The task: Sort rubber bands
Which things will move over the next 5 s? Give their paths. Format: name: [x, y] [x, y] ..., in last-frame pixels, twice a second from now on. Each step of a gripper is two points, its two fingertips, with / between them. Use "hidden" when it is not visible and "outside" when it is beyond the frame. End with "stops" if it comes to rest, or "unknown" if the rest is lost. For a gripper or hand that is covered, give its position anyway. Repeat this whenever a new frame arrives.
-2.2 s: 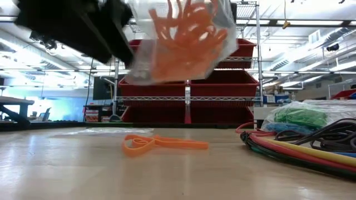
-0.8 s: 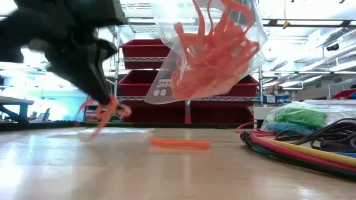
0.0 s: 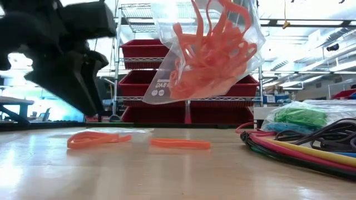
clear zip bag of orange rubber bands: [206, 44] [205, 44] [204, 44] [203, 44] [201, 44] [201, 44] [201, 44] [199, 46] [195, 51] [191, 56] [189, 56]
orange rubber band: [93, 139] [93, 139] [93, 139] [97, 140] [96, 141] [111, 143] [102, 110] [111, 85] [145, 74] [179, 62] [183, 59]
robot's left gripper: [103, 111]/[95, 113] [81, 128]/[70, 127] [80, 156]/[67, 161] [96, 132]/[87, 136] [94, 157]/[86, 163] [82, 147]/[82, 147] [92, 70]/[90, 70] outside outside outside outside
robot's right gripper: outside outside outside outside outside outside outside outside [190, 14]/[190, 15] [181, 15]/[182, 15] [180, 14]/[180, 14]

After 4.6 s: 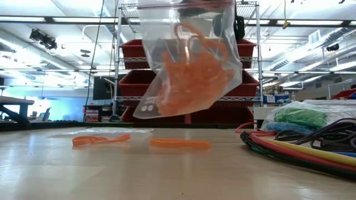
clear zip bag of orange rubber bands: [190, 57] [189, 56] [188, 56] [194, 42] [202, 35] [206, 32] [208, 36] [214, 43] [211, 44] [205, 41] [205, 40]
orange rubber band: [186, 60] [182, 59] [177, 58] [184, 40] [192, 27] [194, 22] [197, 27] [203, 36] [202, 45] [197, 48] [194, 45]
orange rubber band: [180, 143] [180, 143] [180, 143] [180, 143] [180, 143] [182, 144] hidden hidden hidden [203, 17] [209, 26]
robot's left gripper: outside outside [127, 17]/[114, 10] [140, 102]/[125, 102] [155, 137]/[142, 137] [163, 146]/[152, 149] [147, 135]/[147, 135] outside outside [188, 5]/[187, 5] outside
robot's right gripper: [181, 14]/[181, 15] [180, 14]/[180, 14] [182, 11]/[182, 12] outside outside outside outside outside [200, 1]/[201, 2] outside outside

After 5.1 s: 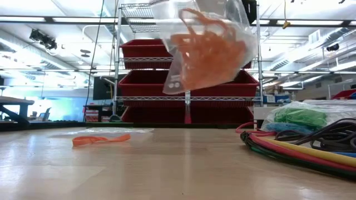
clear zip bag of orange rubber bands: [206, 40] [192, 53] [170, 97] [170, 97] [170, 97] [170, 97] [171, 99] [173, 101] [175, 99] [177, 98] [196, 92]
orange rubber band: [194, 44] [175, 51] [167, 133] [167, 133] [167, 133] [167, 133] [166, 132] [164, 130] [164, 129] [165, 128] [187, 122]
orange rubber band: [210, 29] [205, 58] [203, 132] [203, 132] [203, 132] [203, 132] [203, 132] [202, 132] [199, 131] [196, 131] [210, 121]
robot's left gripper: outside [118, 36]/[103, 34] [128, 69]/[118, 69] [109, 53]/[93, 52] [91, 73]/[80, 72] [83, 88]/[74, 79] [73, 95]/[59, 81] [71, 127]/[53, 117] [91, 102]/[78, 87] [92, 100]/[79, 83] [89, 84]/[76, 74]
robot's right gripper: outside outside outside outside outside/[216, 12] outside outside/[190, 16] [201, 51]/[202, 48] [203, 63]/[206, 58] [205, 71]/[206, 66] [227, 67]/[227, 67]

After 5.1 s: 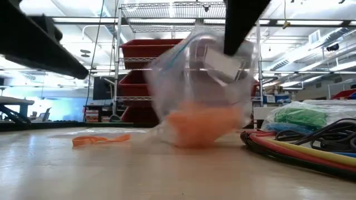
clear zip bag of orange rubber bands: [200, 90] [213, 58] [215, 52] [214, 53] [204, 49] [195, 44] [195, 42] [195, 39] [195, 36] [177, 26] [164, 24]
orange rubber band: [192, 120] [205, 76] [207, 60] [206, 53] [195, 60] [184, 68] [187, 54] [191, 39] [195, 25] [185, 19] [173, 20]
orange rubber band: [214, 119] [223, 70] [227, 57] [229, 53] [220, 57] [211, 62] [215, 49] [219, 36] [222, 22] [206, 15] [193, 15]
orange rubber band: [101, 139] [101, 139] [109, 113] [120, 81] [149, 47] [179, 13] [177, 11] [175, 8] [172, 6] [170, 4] [161, 4]
robot's left gripper: [86, 74]/[74, 67] [78, 108]/[68, 113] [92, 144]/[89, 148] [107, 85]/[107, 84] outside [172, 19]/[172, 18] [170, 20]/[168, 11] outside outside outside [122, 11]/outside
robot's right gripper: [228, 54]/[228, 54] [227, 8]/[227, 8] [221, 8]/[221, 8] [227, 6]/[227, 6] outside outside outside outside outside outside outside

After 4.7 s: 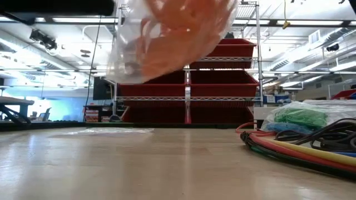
clear zip bag of orange rubber bands: [170, 22] [160, 25] [151, 28] [134, 35] [116, 54] [99, 71] [105, 74] stops
orange rubber band: [181, 17] [168, 22] [156, 27] [135, 41] [107, 62] [75, 80] [82, 92] [83, 94] [81, 94] [80, 95] [79, 96]
orange rubber band: [199, 12] [188, 17] [177, 22] [166, 36] [154, 58] [135, 76] [138, 87] [139, 89] [137, 90] [137, 91] [138, 93]
orange rubber band: [170, 3] [156, 4] [142, 5] [130, 12] [100, 24] [63, 32] [68, 35] [68, 36] [66, 36] stops
robot's left gripper: [113, 3]/outside [117, 7]/outside outside outside outside outside outside outside outside outside outside
robot's right gripper: outside outside outside outside outside outside/[243, 10] outside outside/[226, 11] [223, 5]/[216, 16] [216, 19]/[215, 20] [251, 25]/[251, 25]

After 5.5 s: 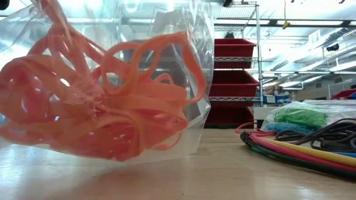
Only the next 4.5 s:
clear zip bag of orange rubber bands: [106, 75] [105, 75] [105, 77] [104, 77] [103, 77] [103, 77] [109, 78] [116, 79] [120, 81] [131, 86]
orange rubber band: [78, 97] [77, 97] [72, 99] [73, 99] [73, 99] [73, 99] [81, 101] [89, 103] [106, 111] [131, 119]
orange rubber band: [139, 94] [138, 96] [133, 101] [134, 101] [134, 101] [135, 101] [145, 99] [156, 97] [167, 100] [195, 103]
orange rubber band: [64, 36] [64, 36] [64, 36] [64, 36] [64, 36] [64, 36] [65, 35] [67, 34] [58, 40] [72, 39]
robot's right gripper: outside/[224, 2] outside/[206, 5] [218, 27]/[218, 28] [257, 15]/[257, 15] [249, 3]/[235, 18] [221, 30]/[209, 45] [210, 16]/[204, 27] [236, 37]/[236, 37] [245, 33]/[245, 33] [258, 18]/[258, 18]

